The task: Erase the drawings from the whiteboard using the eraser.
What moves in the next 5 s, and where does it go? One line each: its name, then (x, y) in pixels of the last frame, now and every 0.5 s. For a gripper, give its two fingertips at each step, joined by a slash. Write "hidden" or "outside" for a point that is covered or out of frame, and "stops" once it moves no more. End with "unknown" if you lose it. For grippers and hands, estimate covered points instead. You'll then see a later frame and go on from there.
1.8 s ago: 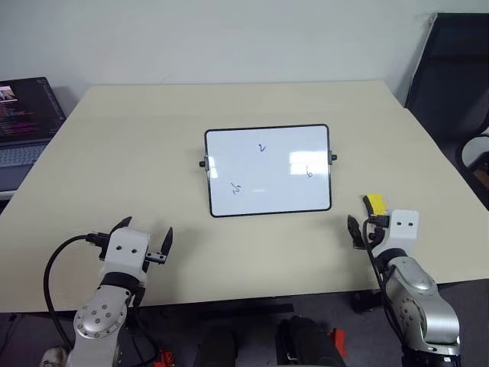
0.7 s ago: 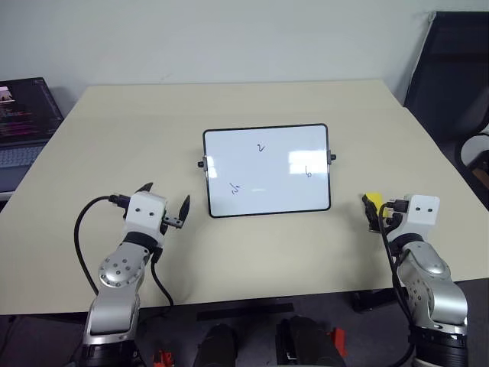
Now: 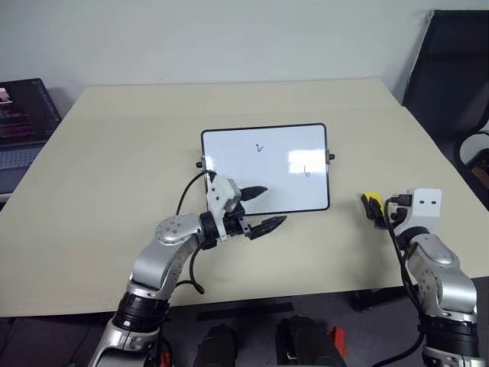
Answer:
yellow and black eraser: (375, 206) (375, 206) (375, 206) (375, 205) (374, 204) (372, 199) (366, 187) (335, 170) (322, 166) (321, 172) (321, 177)
left gripper: (268, 189)/(287, 216) (273, 193)/(290, 222) (278, 197)/(292, 228) (278, 196)/(292, 226) (277, 195)/(292, 225) (273, 187)/(290, 216) (267, 180)/(287, 206) (264, 180)/(285, 205) (262, 179)/(282, 204) (260, 178)/(281, 203) (258, 177)/(279, 202)
right gripper: (370, 197)/(405, 194) (364, 198)/(398, 193) (358, 199)/(392, 192) (358, 201)/(386, 196) (363, 203)/(382, 198) (363, 198)/(380, 195) (357, 187)/(376, 185) (326, 171)/(345, 166) (313, 168)/(332, 162) (313, 174)/(330, 167) (313, 180)/(329, 173)

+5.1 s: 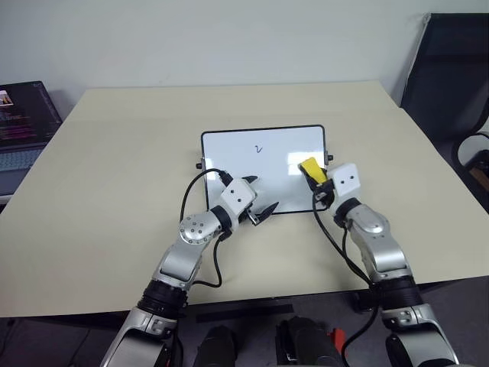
yellow and black eraser: (313, 171) (313, 171) (321, 184) (328, 179) (312, 158) (275, 150) (261, 154) (270, 147) (268, 156) (278, 159) (288, 175)
left gripper: (258, 177)/(279, 202) (254, 179)/(275, 204) (254, 178)/(275, 202) (250, 174)/(272, 198) (242, 172)/(267, 192) (233, 170)/(261, 187) (231, 171)/(258, 188) (233, 170)/(259, 188) (232, 170)/(260, 188) (232, 174)/(260, 192) (228, 195)/(258, 212)
right gripper: (304, 174)/(322, 167) (305, 174)/(320, 167) (314, 187)/(329, 179) (320, 182)/(336, 175) (304, 162)/(321, 154) (267, 154)/(283, 144) (254, 159)/(268, 149) (264, 152)/(277, 142) (262, 161)/(275, 152) (272, 164)/(286, 154) (280, 180)/(295, 169)

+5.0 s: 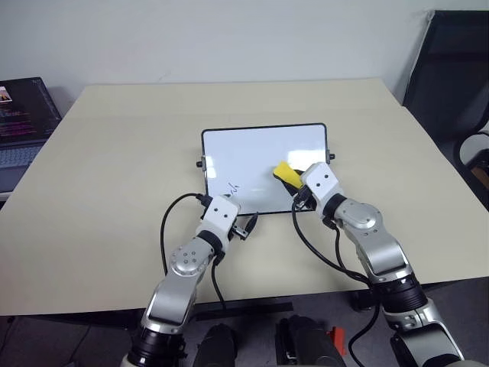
yellow and black eraser: (288, 175) (270, 167) (240, 172) (242, 181) (248, 195) (242, 191) (244, 190) (250, 195) (235, 194) (249, 194) (235, 186)
left gripper: (228, 195)/(258, 212) (212, 209)/(244, 220) (200, 209)/(235, 217) (194, 206)/(227, 213) (189, 204)/(222, 211) (187, 204)/(221, 211) (189, 205)/(222, 212) (199, 181)/(231, 193) (200, 184)/(232, 197) stops
right gripper: (280, 180)/(295, 169) (263, 173)/(277, 161) (233, 178)/(246, 164) (237, 187)/(248, 174) (243, 201)/(253, 188) (238, 197)/(248, 184) (239, 196)/(249, 183) (246, 201)/(255, 187) (231, 200)/(241, 187) (245, 200)/(254, 187) (231, 192)/(240, 179)

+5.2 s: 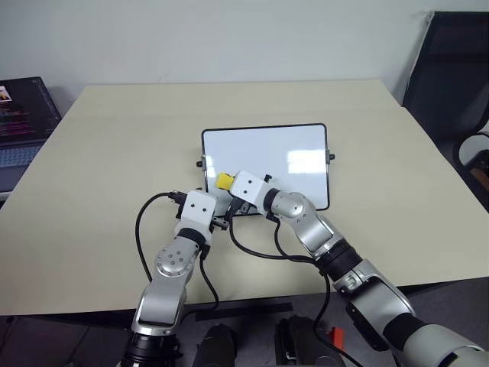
yellow and black eraser: (229, 183) (252, 191) (276, 184) (315, 169) (349, 180) (383, 190) (381, 197) (377, 200) (377, 201) stops
left gripper: (201, 188)/(234, 199) (201, 187)/(233, 199) (210, 184)/(241, 198) (242, 183)/(270, 203) (269, 193)/(291, 219) (296, 203)/(312, 236) (292, 205)/(307, 236) (291, 203)/(306, 236) (254, 198)/(275, 223) (207, 192)/(236, 208) (166, 194)/(201, 203)
right gripper: (225, 189)/(235, 177) (247, 197)/(257, 183) (270, 190)/(283, 178) (307, 174)/(322, 162) (340, 185)/(356, 175) (373, 195)/(389, 187) (373, 201)/(388, 194) (369, 203)/(385, 196) (368, 204)/(394, 198) (370, 205)/(403, 200) (371, 210)/(411, 206)

